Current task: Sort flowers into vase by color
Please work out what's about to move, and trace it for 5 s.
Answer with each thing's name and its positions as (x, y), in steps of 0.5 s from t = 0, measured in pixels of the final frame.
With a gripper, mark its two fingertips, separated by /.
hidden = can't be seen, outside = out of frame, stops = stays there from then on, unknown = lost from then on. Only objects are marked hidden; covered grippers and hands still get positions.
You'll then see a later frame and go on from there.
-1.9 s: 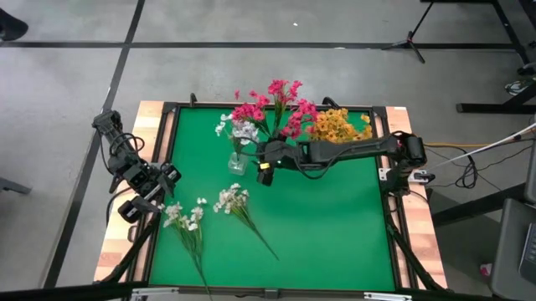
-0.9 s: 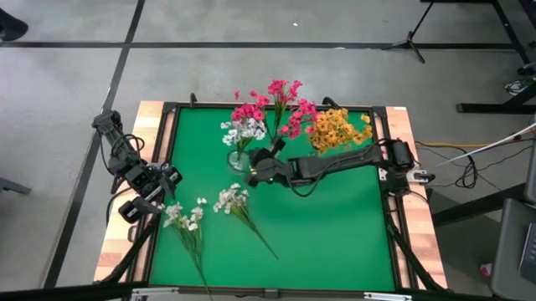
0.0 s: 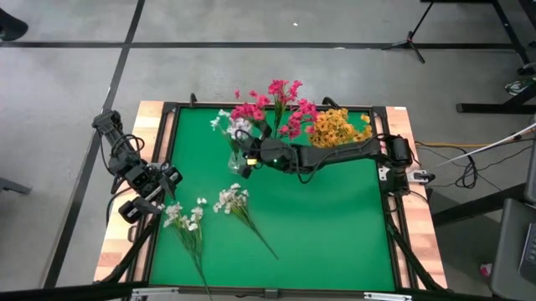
robot's right gripper: (234, 143)/(234, 143) (246, 173)/(247, 171) (242, 214)/(247, 202) (244, 219)/(249, 208) (244, 221)/(249, 210) (241, 222)/(246, 211) (242, 225)/(247, 214) (248, 221)/(253, 210) (249, 216)/(255, 206) (250, 221)/(256, 210) (251, 227)/(257, 217)

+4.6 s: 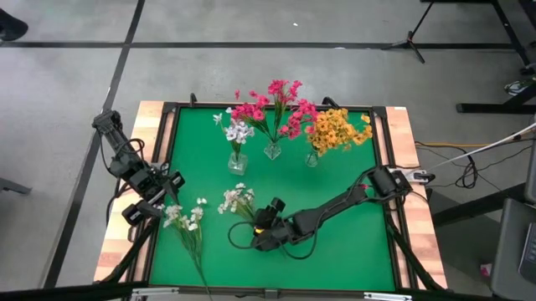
white flower bunch: (244, 208) (244, 208) (241, 210) (227, 203) (216, 186) (210, 170) (218, 165) (225, 160) (225, 170) (220, 176) (219, 176)
robot's left gripper: (178, 206)/(165, 218) (178, 206)/(165, 218) (178, 206)/(165, 218) (178, 206)/(165, 218) (178, 206)/(165, 218) (179, 208)/(167, 220) (181, 210)/(169, 222) (182, 211)/(170, 222) (179, 213)/(168, 225) (174, 210)/(161, 222) (165, 199)/(151, 211)
robot's right gripper: (250, 222)/(256, 212) (252, 225)/(257, 216) (256, 219)/(257, 218) (245, 215)/(246, 215) (229, 199)/(229, 199) (225, 171)/(225, 170) (230, 157)/(230, 157) (227, 159)/(227, 158) (227, 176)/(227, 176) (225, 181)/(225, 180) (224, 181)/(224, 181)

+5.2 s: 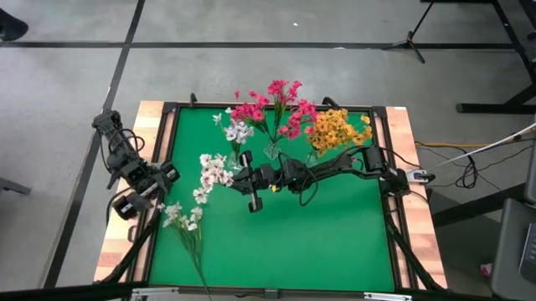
white flower bunch: (219, 176) (218, 173) (217, 169) (215, 165) (213, 166) (211, 166) (205, 164) (193, 150) (191, 144) (188, 138) (188, 138)
robot's left gripper: (167, 196)/(153, 208) (181, 172)/(172, 183) (207, 166)/(207, 178) (224, 175)/(223, 187) (230, 176)/(230, 190) (233, 172)/(232, 185) (232, 176)/(232, 177) (221, 159)/(222, 159) (213, 150)/(213, 151) stops
robot's right gripper: (224, 182)/(224, 181) (223, 184)/(223, 184) (222, 178)/(222, 177) (223, 175)/(223, 174) (222, 177)/(222, 176) (222, 177)/(222, 176) (220, 178)/(220, 174) (221, 177)/(221, 167) (231, 170)/(232, 159) (267, 166)/(270, 154) (292, 184)/(296, 171)

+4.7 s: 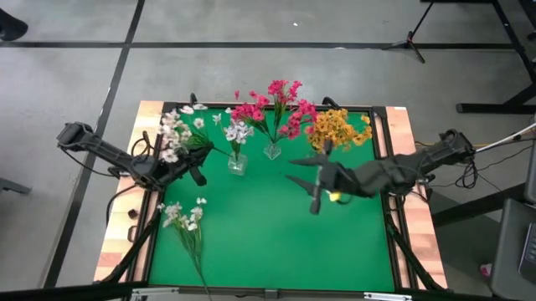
white flower bunch: (188, 135) (190, 139) (198, 142) (202, 140) (209, 142) (210, 139) (210, 135) (213, 135) (216, 137) (219, 140) (219, 140)
robot's left gripper: (213, 144)/(213, 145) (216, 148)/(216, 148) (221, 149)/(221, 149) (223, 148)/(223, 148) (229, 149)/(229, 149) (228, 148)/(229, 150) (222, 144)/(227, 149) (222, 145)/(227, 152) (219, 152)/(224, 159) (218, 204)/(218, 211) (205, 245)/(200, 254)
robot's right gripper: (283, 174)/(286, 161) (293, 184)/(297, 171) (294, 185)/(298, 172) (294, 186)/(297, 174) (294, 186)/(297, 174) (293, 192)/(296, 179) (293, 194)/(296, 181) (293, 195)/(296, 182) (294, 198)/(295, 185) (294, 199)/(296, 187) (293, 205)/(294, 192)

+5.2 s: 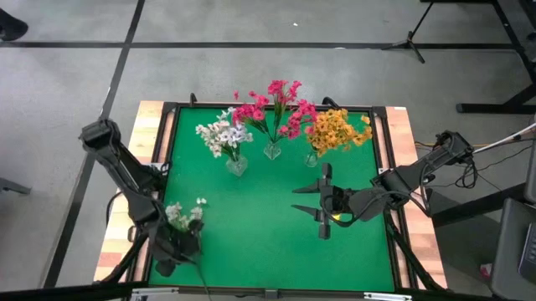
white flower bunch: (188, 229) (188, 229) (188, 229) (188, 229) (188, 229) (188, 229) (185, 229) (182, 229) (182, 227) (202, 209) (215, 193)
robot's left gripper: (201, 254)/(196, 262) (203, 275)/(196, 282) (198, 271)/(191, 278) (201, 269)/(193, 275) (204, 268)/(196, 274) (205, 268)/(197, 274) (203, 267)/(196, 273) (202, 265)/(196, 270) (204, 263)/(204, 263) (229, 241)/(229, 241) (239, 227)/(239, 227)

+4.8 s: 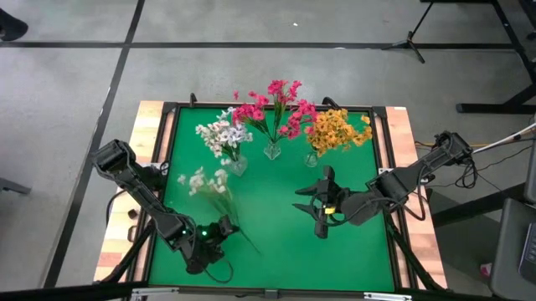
white flower bunch: (215, 195) (215, 190) (215, 190) (219, 188) (221, 186) (223, 185) (222, 186) (223, 187) (221, 190) (216, 193) (223, 179)
robot's left gripper: (238, 231)/(238, 231) (240, 226)/(240, 226) (240, 227)/(240, 227) (242, 226)/(242, 226) (246, 224)/(246, 224) (247, 224)/(247, 224) (247, 224)/(247, 224) (245, 229)/(245, 229) (243, 235)/(243, 235) (222, 232)/(222, 232) (219, 226)/(219, 226)
robot's right gripper: (293, 206)/(296, 194) (280, 227)/(283, 216) (250, 226)/(255, 213) (238, 226)/(242, 213) (235, 217)/(241, 204) (236, 212)/(240, 204) (239, 214)/(239, 213) (238, 214)/(238, 214) (238, 212)/(238, 212) (230, 202)/(230, 202) (224, 170)/(224, 169)

